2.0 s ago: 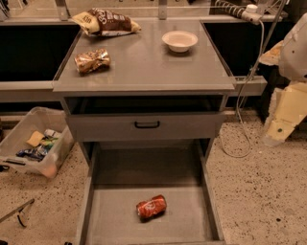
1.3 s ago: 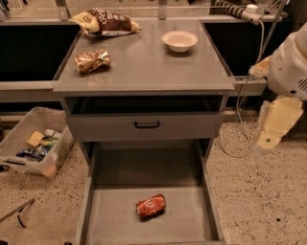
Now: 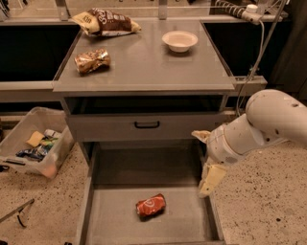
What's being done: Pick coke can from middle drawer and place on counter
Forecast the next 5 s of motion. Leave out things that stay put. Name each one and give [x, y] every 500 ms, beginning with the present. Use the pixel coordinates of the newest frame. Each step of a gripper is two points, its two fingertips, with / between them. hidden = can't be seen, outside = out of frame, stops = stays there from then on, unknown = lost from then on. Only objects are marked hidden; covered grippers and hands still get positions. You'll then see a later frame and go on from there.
red coke can: [151, 207] [151, 207] [151, 207] [151, 207] [151, 207] [151, 207] [151, 207] [151, 207] [152, 207] [152, 207] [157, 201]
robot gripper with yellow fingers: [192, 133]/[201, 196] [184, 143]/[191, 201] [167, 158]/[173, 212] [155, 167]/[161, 219] [152, 169]/[157, 219] [150, 175]/[155, 222] [150, 182]/[153, 228] [149, 186]/[151, 230] [149, 190]/[150, 224] [150, 194]/[149, 219] [153, 189]/[153, 212]

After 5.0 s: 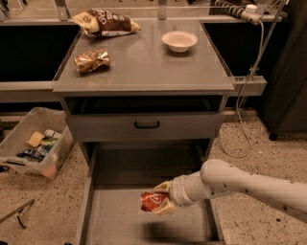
red coke can: [157, 201] [158, 192] [154, 162] [151, 130] [149, 112] [148, 95] [150, 70] [153, 41] [155, 41] [157, 49] [159, 58]
robot gripper with yellow fingers: [153, 189]/[153, 212] [153, 180]/[155, 204] [149, 150]/[152, 175] [145, 116]/[148, 143] [144, 98]/[147, 126] [143, 80]/[145, 109] [145, 55]/[148, 84] [149, 28]/[152, 56] [151, 28]/[153, 54] [154, 37]/[155, 61] [158, 48]/[156, 70]

